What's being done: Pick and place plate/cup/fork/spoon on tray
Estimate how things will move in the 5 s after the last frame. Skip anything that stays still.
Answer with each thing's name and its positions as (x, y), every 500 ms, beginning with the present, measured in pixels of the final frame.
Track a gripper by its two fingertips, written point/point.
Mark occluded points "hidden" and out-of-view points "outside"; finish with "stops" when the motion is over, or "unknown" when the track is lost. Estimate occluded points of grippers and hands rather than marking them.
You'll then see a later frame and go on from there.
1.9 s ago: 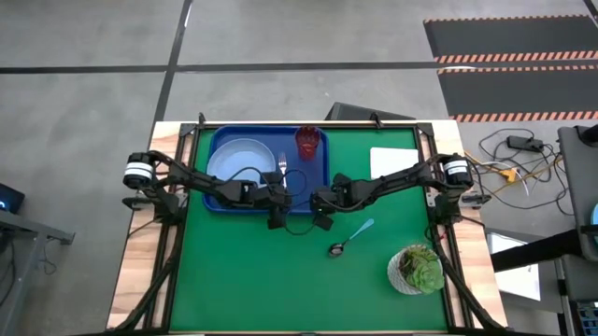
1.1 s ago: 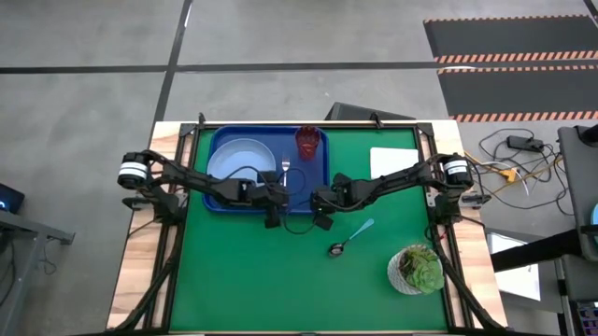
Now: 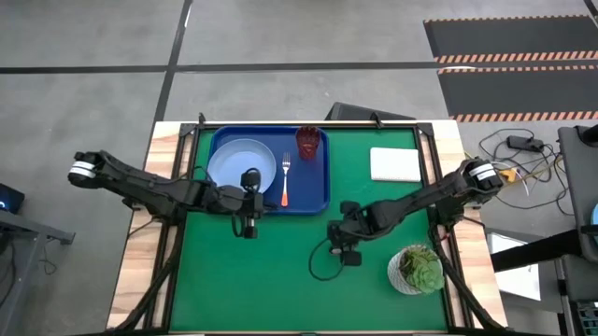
spoon with light blue handle: (350, 238) hidden hidden (346, 244) hidden (298, 203) (297, 201) (293, 201) (290, 202) (293, 206) (291, 207)
robot's left gripper: (276, 206)/(276, 206) (275, 203)/(275, 203) (276, 202)/(276, 202) (276, 201)/(276, 201) (277, 200)/(277, 200) (280, 199)/(280, 199) (291, 202)/(292, 204) (296, 194)/(298, 205) (298, 198)/(298, 199) (299, 211)/(299, 211) (298, 212)/(298, 212)
robot's right gripper: (334, 240)/(333, 239) (342, 250)/(340, 241) (341, 250)/(340, 246) (330, 246)/(330, 246) (294, 216)/(294, 216) (294, 196)/(294, 196) (294, 196)/(294, 196) (290, 194)/(290, 194) (289, 192)/(289, 192) (283, 204)/(286, 198) (284, 203)/(284, 202)

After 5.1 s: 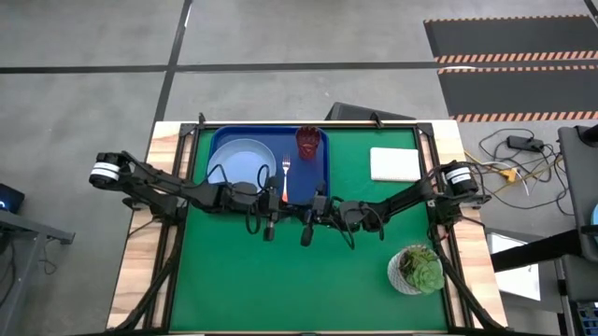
spoon with light blue handle: (291, 207) (285, 201) (295, 185) (299, 183) (301, 183) stops
robot's left gripper: (298, 212)/(298, 212) (292, 205)/(292, 214) (272, 192)/(273, 205) (259, 186)/(260, 199) (256, 184)/(257, 197) (256, 185)/(257, 197) (256, 185)/(257, 197) (256, 185)/(257, 197) (256, 185)/(257, 197) (258, 186)/(259, 198) (264, 192)/(266, 204)
robot's right gripper: (285, 202)/(285, 202) (285, 193)/(285, 193) (287, 166)/(287, 166) (289, 166)/(289, 166) (291, 165)/(293, 163) (292, 162)/(295, 159) (293, 159)/(296, 156) (295, 157)/(298, 154) (296, 157)/(299, 154) (295, 170)/(297, 166) (300, 191)/(300, 191)

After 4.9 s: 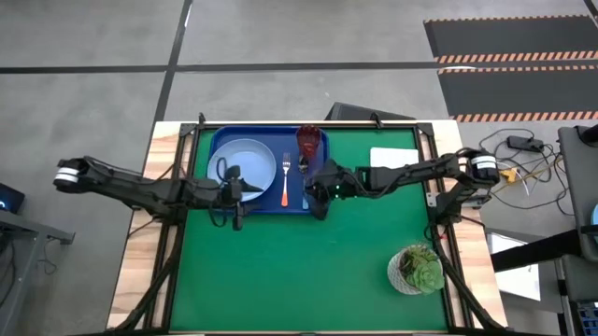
robot's left gripper: (263, 191)/(264, 203) (276, 196)/(277, 201) (284, 188)/(284, 188) (299, 178)/(299, 178) (296, 167)/(296, 167) (295, 165)/(295, 165) (295, 164)/(295, 164) (294, 163)/(294, 163) (295, 165)/(295, 165) (295, 164)/(295, 164) (289, 174)/(289, 174)
robot's right gripper: (300, 188)/(300, 187) (306, 194)/(306, 194) (321, 190)/(321, 190) (337, 186)/(337, 186) (349, 184)/(349, 184) stops

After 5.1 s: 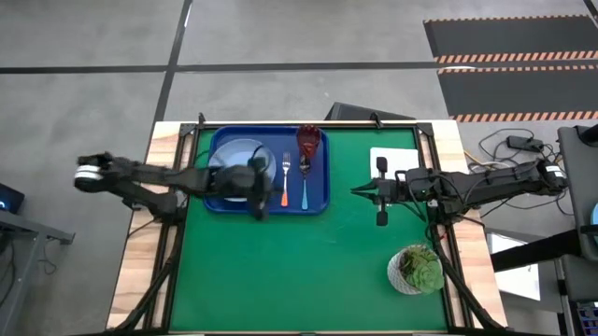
robot's left gripper: (284, 186)/(284, 186) (250, 205)/(250, 205) (238, 203)/(238, 203) (239, 205)/(239, 205) (241, 206)/(241, 206) (242, 208)/(242, 208) (243, 210)/(243, 210) stops
robot's right gripper: (353, 188)/(353, 188) (364, 189)/(364, 189) (377, 189)/(377, 189) stops

